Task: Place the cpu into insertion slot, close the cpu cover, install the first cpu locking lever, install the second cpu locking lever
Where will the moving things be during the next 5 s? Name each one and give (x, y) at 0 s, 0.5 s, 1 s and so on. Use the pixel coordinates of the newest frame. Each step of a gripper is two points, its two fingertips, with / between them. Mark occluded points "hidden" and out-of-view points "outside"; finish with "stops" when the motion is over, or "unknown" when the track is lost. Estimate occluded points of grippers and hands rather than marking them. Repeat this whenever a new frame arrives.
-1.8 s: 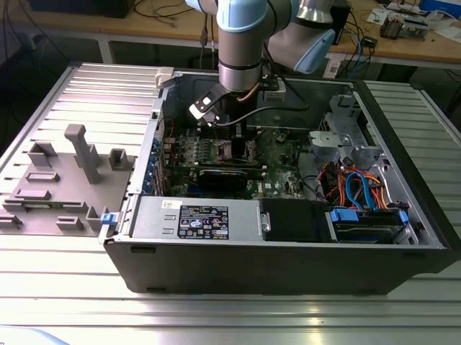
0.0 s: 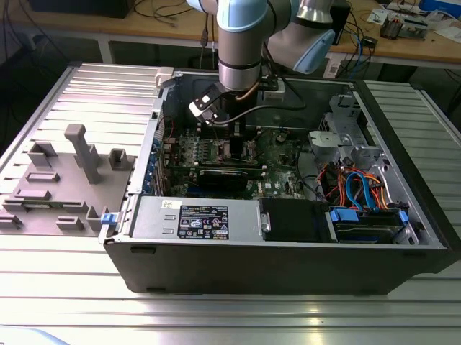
gripper: (236, 160)/(236, 143) (236, 158)/(237, 141) (236, 153)/(237, 141) (237, 145)/(237, 143) (238, 144)/(238, 144) stops

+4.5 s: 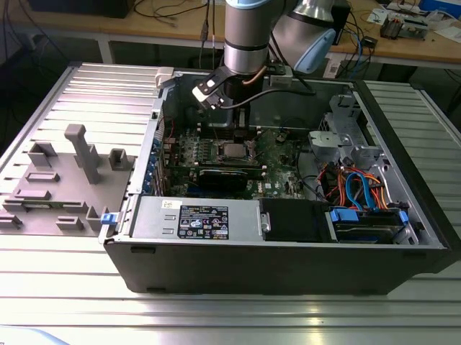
gripper: (238, 142)/(238, 142) (239, 142)/(239, 141) (239, 141)/(239, 141) (239, 140)/(239, 140) (239, 138)/(239, 138) (239, 135)/(239, 135) (240, 134)/(240, 134) (240, 132)/(240, 132) stops

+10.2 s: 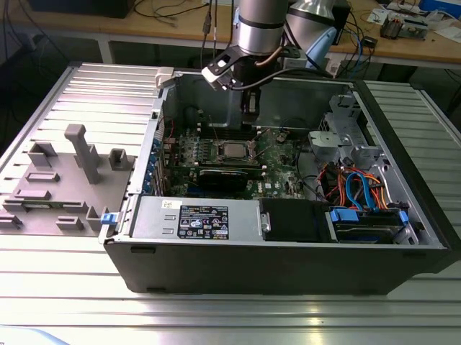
gripper: (245, 130)/(245, 130) (247, 130)/(247, 130) (248, 130)/(248, 130) (250, 130)/(250, 130) (252, 130)/(252, 130) (253, 130)/(253, 130) (254, 130)/(254, 130) (255, 130)/(255, 130) (257, 130)/(257, 130) stops

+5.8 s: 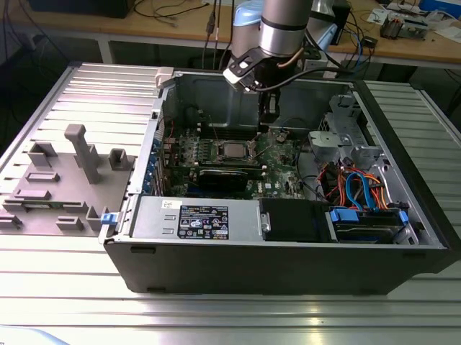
gripper: (263, 131)/(263, 131) (265, 131)/(265, 131) (266, 131)/(266, 131) (267, 131)/(267, 131) (268, 131)/(268, 131) (269, 131)/(269, 131) (269, 131)/(269, 131) (269, 131)/(269, 131) (271, 131)/(271, 131) (282, 132)/(282, 132) (282, 137)/(282, 137)

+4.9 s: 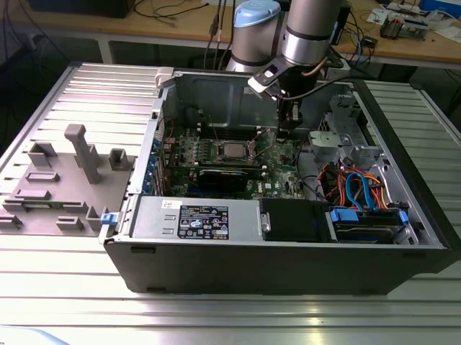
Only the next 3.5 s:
gripper: (282, 135)/(282, 135) (282, 139)/(281, 139) (277, 139)/(277, 139) (273, 139)/(273, 139) (269, 139)/(269, 139) stops

